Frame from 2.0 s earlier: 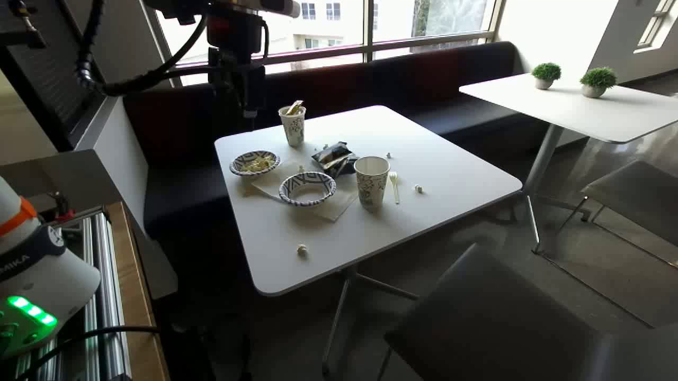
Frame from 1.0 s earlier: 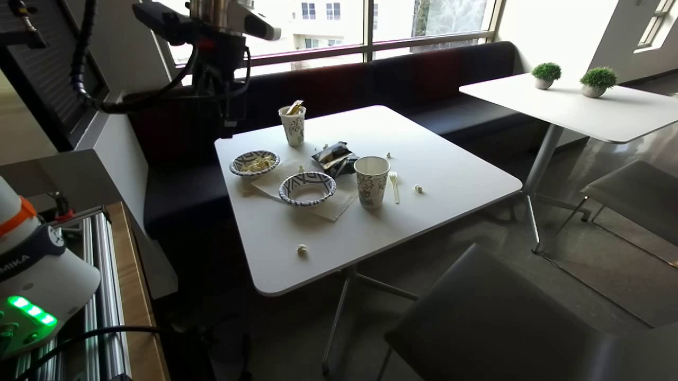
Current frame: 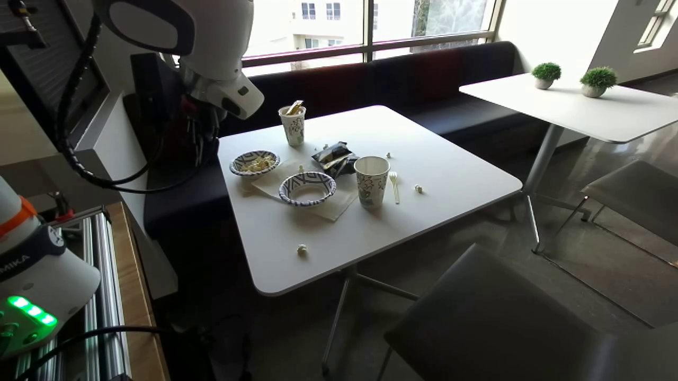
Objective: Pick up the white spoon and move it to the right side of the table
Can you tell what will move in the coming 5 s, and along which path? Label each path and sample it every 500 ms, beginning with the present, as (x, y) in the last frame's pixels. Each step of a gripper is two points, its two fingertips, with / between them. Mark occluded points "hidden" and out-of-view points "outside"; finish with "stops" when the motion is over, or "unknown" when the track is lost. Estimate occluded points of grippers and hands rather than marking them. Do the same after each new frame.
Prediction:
gripper: (202, 167)/(194, 135) (206, 163)/(202, 131) (219, 184)/(223, 153) (228, 196)/(234, 165) (240, 197)/(244, 173) (245, 196)/(248, 183) (246, 197)/(247, 185) (246, 198)/(247, 186) (247, 196)/(247, 189) (248, 191)/(247, 188) (239, 197)/(239, 194)

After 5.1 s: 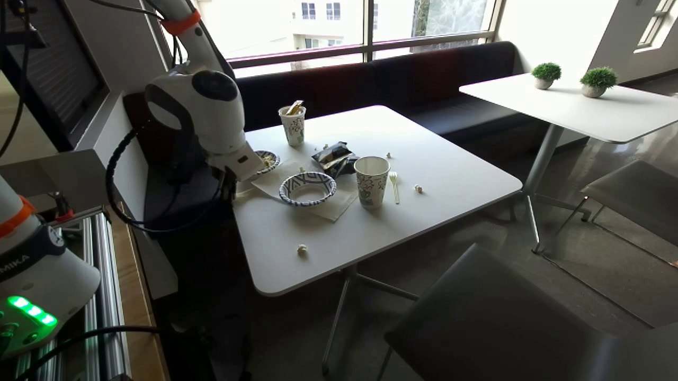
white plastic spoon: (248, 187) (233, 183) (218, 178) (241, 164) (271, 175) (287, 193) (307, 208) (324, 222) (328, 226) stops
gripper: (231, 200)/(231, 197) (205, 204)/(205, 201) (197, 186)/(197, 182) (223, 162)/(224, 159) (257, 177)/(258, 173) (273, 198)/(274, 194) (291, 213)/(293, 210) (303, 228)/(304, 224) (307, 231)/(313, 214) (292, 224)/(301, 194) (280, 227)/(289, 202)

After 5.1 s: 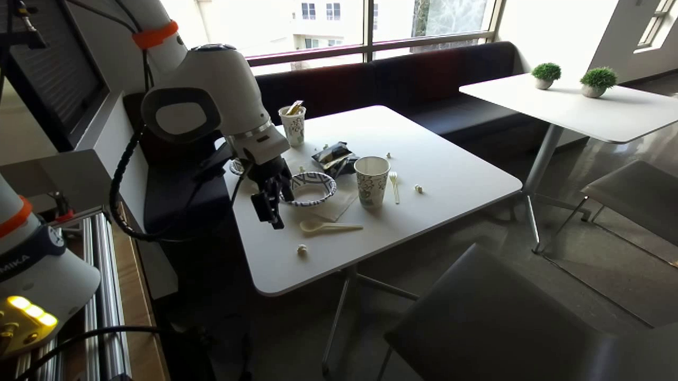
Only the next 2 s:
gripper: (280, 226)/(289, 200) (280, 208)/(286, 186) (268, 205)/(263, 189) (269, 183)/(252, 170) (264, 164)/(245, 151)

